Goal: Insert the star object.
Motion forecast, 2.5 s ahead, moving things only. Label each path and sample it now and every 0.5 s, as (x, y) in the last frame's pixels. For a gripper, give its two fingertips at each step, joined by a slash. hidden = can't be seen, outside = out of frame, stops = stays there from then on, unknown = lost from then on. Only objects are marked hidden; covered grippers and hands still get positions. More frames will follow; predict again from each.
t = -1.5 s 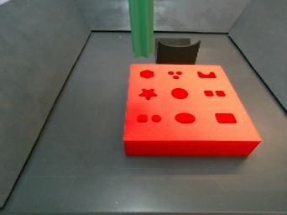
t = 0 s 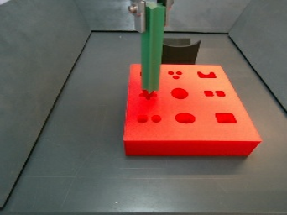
green star peg: (152, 49) (150, 54) (148, 59) (147, 65) (151, 75) (155, 84)
robot gripper: (141, 31)/(164, 26) (140, 37)/(161, 31) (138, 42)/(158, 36) (138, 49)/(156, 42) (142, 59)/(160, 52) (147, 69)/(165, 62)

